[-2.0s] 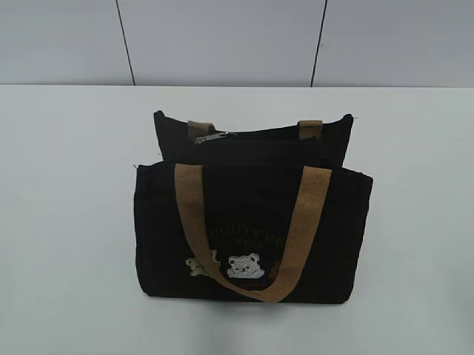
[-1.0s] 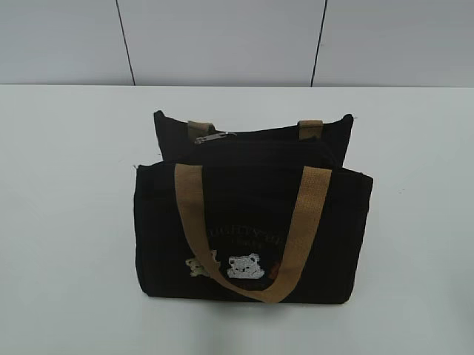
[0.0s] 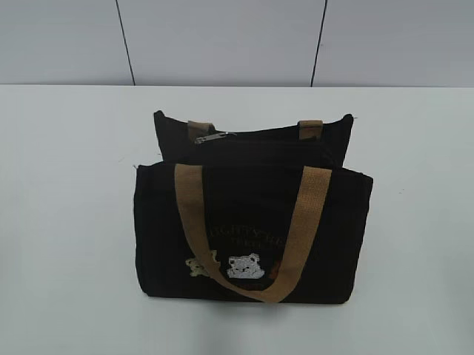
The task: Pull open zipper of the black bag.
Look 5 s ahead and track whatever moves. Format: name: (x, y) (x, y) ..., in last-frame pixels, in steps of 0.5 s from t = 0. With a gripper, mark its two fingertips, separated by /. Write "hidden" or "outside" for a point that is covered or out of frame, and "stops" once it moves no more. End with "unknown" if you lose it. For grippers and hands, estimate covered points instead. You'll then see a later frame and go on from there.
robot's left gripper: outside outside (35, 128)/(51, 161) (105, 92)/(111, 117) (152, 106)/(151, 132) (173, 108)/(173, 135) (173, 120)/(173, 123) (173, 120)/(173, 123) stops
robot's right gripper: outside outside (455, 59)/(473, 36) outside (276, 2)/outside (207, 74)/(206, 49) (205, 106)/(202, 81) (204, 132)/(201, 110) (208, 146)/(204, 127) (208, 139)/(208, 135) (218, 141)/(217, 137)

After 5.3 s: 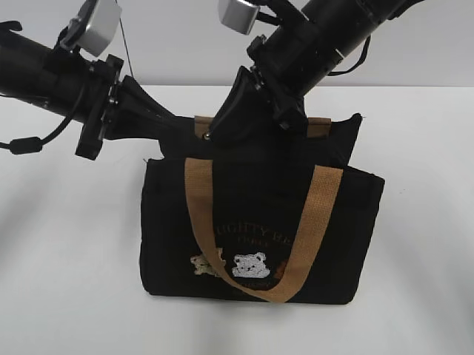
black bag with tan straps: (258, 212) (269, 207) (279, 202) (281, 201) (278, 201) (271, 200) (270, 199) (271, 199) (274, 200) stops
robot's left gripper: (174, 124)/(174, 127) (175, 127)/(175, 130) (178, 128)/(178, 131) (180, 128)/(180, 131) (179, 128)/(179, 131) (180, 129)/(180, 131) (172, 131)/(172, 134) (171, 123)/(171, 128) (130, 45)/(147, 68) outside/(0, 69) outside
robot's right gripper: (219, 138)/(218, 134) (228, 130)/(228, 127) (256, 129)/(256, 128) (263, 130)/(263, 129) (276, 132)/(276, 131) (290, 131)/(290, 131) (379, 94)/(379, 94) (371, 94)/(374, 89) (370, 71)/(387, 49) (448, 17)/outside outside

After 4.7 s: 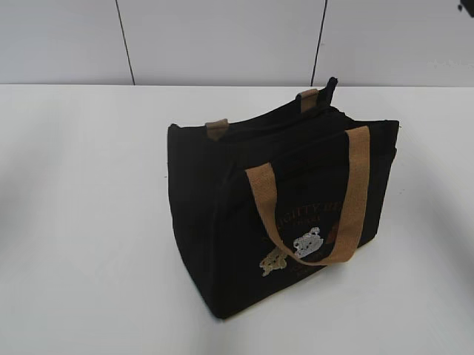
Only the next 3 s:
robot's right gripper: (473, 7)/outside outside outside outside stops

